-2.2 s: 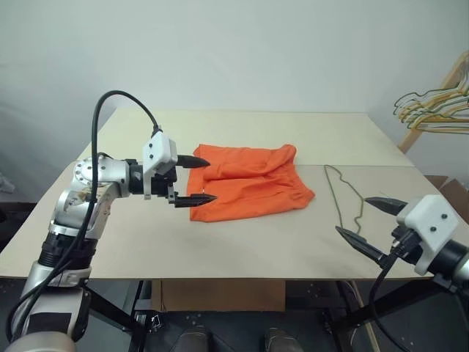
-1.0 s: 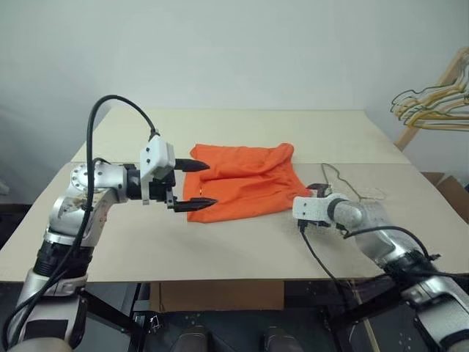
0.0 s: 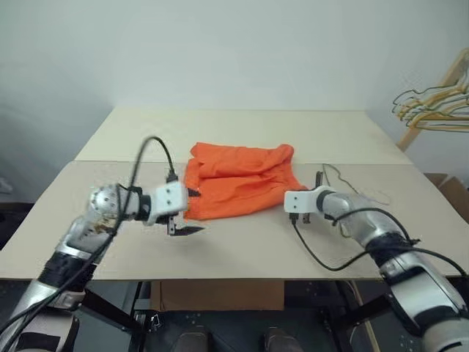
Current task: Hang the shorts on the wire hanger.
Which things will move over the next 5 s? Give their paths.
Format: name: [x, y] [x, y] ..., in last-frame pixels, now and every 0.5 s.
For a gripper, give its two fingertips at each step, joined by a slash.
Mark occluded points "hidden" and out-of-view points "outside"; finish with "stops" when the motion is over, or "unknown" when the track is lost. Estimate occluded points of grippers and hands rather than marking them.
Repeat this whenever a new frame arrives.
orange shorts: [242, 180] [248, 182] [245, 189] [241, 185] [241, 171] [241, 179] [238, 198] [235, 222] [238, 227] [238, 227] [233, 228]
green wire hanger: [348, 197] [354, 201] [349, 199] [347, 197] [343, 196] [339, 193] [338, 194] [341, 196] [343, 195] [347, 191] [336, 163]
left gripper: [201, 194]/[205, 228] [204, 202]/[204, 223] [193, 208]/[193, 213] [192, 179]/[192, 183] [205, 150]/[205, 154] [197, 195]/[196, 199] [189, 236]/[184, 247] [196, 237]/[184, 265] [217, 193]/[206, 233] [222, 183]/[214, 223] [234, 151]/[235, 185]
right gripper: [293, 194]/[292, 197] [295, 197]/[294, 200] [303, 207]/[302, 210] [298, 180]/[297, 184] [297, 141]/[296, 145] [303, 175]/[303, 180] [313, 216]/[314, 229] [330, 228]/[330, 251] [348, 195]/[341, 215] [354, 212]/[354, 217] [361, 184]/[361, 187]

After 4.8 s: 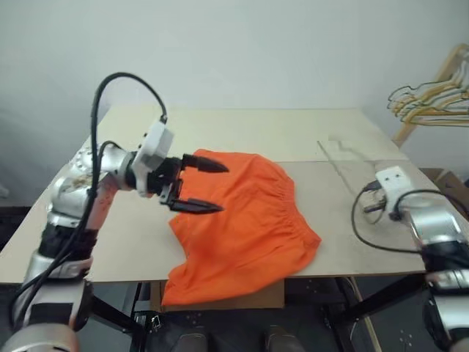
orange shorts: [238, 227] [224, 230] [223, 231] [223, 231] [224, 230] [232, 227] [237, 225] [239, 224] [244, 224] [248, 224] [250, 225]
green wire hanger: [356, 175] [306, 144] [287, 141] [282, 139] [274, 147] [273, 158] [302, 175] [341, 195] [347, 219] [353, 222] [360, 231]
left gripper: [229, 171]/[224, 210] [241, 120]/[251, 147] [244, 167]/[246, 190] [242, 174]/[241, 177] [231, 174]/[230, 177] [230, 179]/[229, 182] [224, 163]/[224, 179] [219, 143]/[220, 173] [219, 156]/[220, 191] [216, 158]/[217, 194] [213, 161]/[213, 197]
right gripper: [363, 208]/[363, 211] [357, 147]/[356, 151] [341, 131]/[341, 135] [343, 133]/[339, 144] [345, 146]/[330, 184] [317, 173]/[313, 191] [333, 205]/[331, 213] [353, 238]/[353, 242] [351, 268]/[351, 271] [355, 273]/[355, 276] [365, 285]/[365, 287]

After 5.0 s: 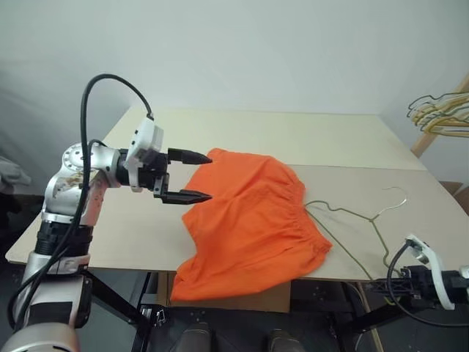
orange shorts: [250, 225] [245, 226] [245, 227] [248, 219] [232, 231] [235, 227] [245, 216] [224, 214] [218, 221] [213, 224] [213, 224]
green wire hanger: [360, 231] [342, 230] [321, 219] [318, 207] [306, 234] [316, 209] [330, 172] [273, 138] [259, 152] [256, 153] [258, 144]
left gripper: [213, 161]/[213, 197] [211, 162]/[211, 198] [208, 163]/[208, 199] [207, 164]/[208, 200] [205, 167]/[205, 203] [209, 161]/[209, 198] [217, 151]/[216, 188] [225, 81]/[224, 125] [225, 152]/[218, 175] [221, 165]/[218, 169] [221, 167]/[220, 170]
right gripper: [365, 285]/[365, 287] [354, 283]/[354, 286] [326, 263]/[326, 266] [317, 246]/[317, 249] [325, 287]/[325, 290] [330, 262]/[330, 264] [333, 222]/[333, 224] [311, 186]/[311, 189] [303, 191]/[304, 194] [306, 189]/[306, 192] [328, 188]/[318, 202]

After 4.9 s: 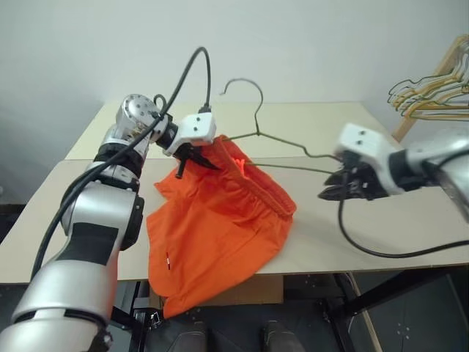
orange shorts: [214, 224] [211, 224] [211, 226] [218, 229] [248, 238] [254, 241] [255, 242] [255, 242] [252, 241] [249, 241] [248, 240]
green wire hanger: [259, 144] [254, 142] [252, 142] [244, 144] [246, 180] [259, 180] [260, 190] [257, 199] [253, 203] [254, 202] [255, 199]
left gripper: [222, 166]/[221, 169] [219, 169]/[218, 172] [219, 170]/[217, 173] [214, 174]/[213, 177] [210, 189]/[209, 192] [221, 188]/[219, 191] [219, 195]/[217, 198] [213, 200]/[212, 203] [211, 203]/[209, 206] [211, 195]/[209, 203] [211, 181]/[210, 196]
right gripper: [324, 183]/[317, 197] [344, 207]/[322, 224] [306, 211]/[296, 220] [285, 213]/[284, 216] [322, 220]/[322, 223] [329, 222]/[328, 224] [330, 223]/[330, 226] [331, 224]/[330, 227] [315, 206]/[308, 226] [301, 192]/[292, 215] [274, 192]/[270, 204]

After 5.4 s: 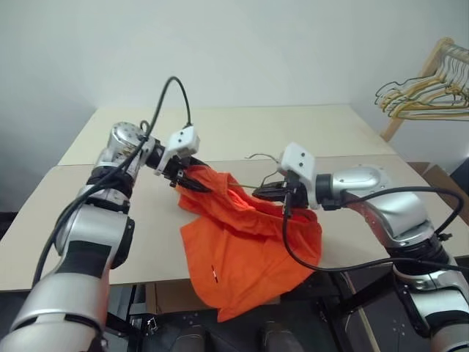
orange shorts: [247, 239] [249, 239] [251, 239] [253, 240] [255, 241] [262, 240] [269, 237] [280, 233] [292, 229] [291, 227] [286, 222]
green wire hanger: [256, 197] [261, 201] [264, 205] [267, 206] [269, 207] [277, 211] [283, 206] [291, 193] [299, 181] [298, 178] [292, 171]
left gripper: [212, 169]/[211, 191] [210, 170]/[208, 185] [210, 175]/[209, 178] [209, 167]/[208, 177] [208, 172]/[207, 176] [207, 165]/[206, 167] [214, 163]/[213, 171] [233, 161]/[228, 181] [248, 168]/[240, 196] [247, 188]/[246, 191] [242, 183]/[241, 186]
right gripper: [253, 192]/[252, 195] [261, 196]/[260, 199] [268, 199]/[267, 202] [273, 203]/[272, 206] [274, 206]/[274, 209] [283, 212]/[282, 215] [288, 206]/[287, 209] [291, 192]/[290, 195] [294, 179]/[294, 182] [300, 177]/[298, 183] [329, 179]/[321, 198]

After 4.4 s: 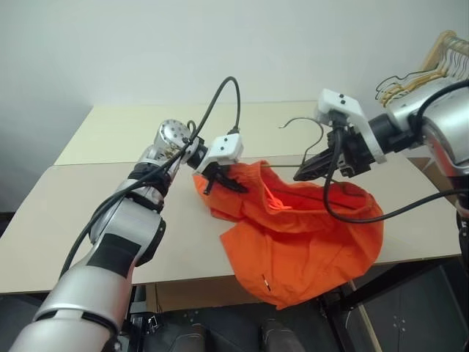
orange shorts: [292, 228] [287, 223] [282, 219] [278, 218] [278, 221] [297, 229] [362, 231] [432, 224] [447, 239] [451, 274] [459, 321]
green wire hanger: [300, 179] [293, 172] [287, 166] [285, 165] [286, 169] [322, 182] [374, 194] hidden hidden hidden hidden
left gripper: [248, 188]/[247, 192] [243, 184]/[242, 187] [238, 179]/[237, 182] [237, 179]/[236, 182] [238, 177]/[237, 185] [241, 143]/[243, 163] [250, 95]/[258, 122] [261, 96]/[270, 118] [263, 99]/[273, 121] [264, 100]/[273, 124] [263, 101]/[274, 125]
right gripper: [294, 177]/[294, 180] [323, 179]/[317, 195] [353, 181]/[340, 210] [339, 182]/[328, 204] [323, 199]/[320, 205] [343, 225]/[342, 228] [374, 248]/[374, 251] outside outside outside outside

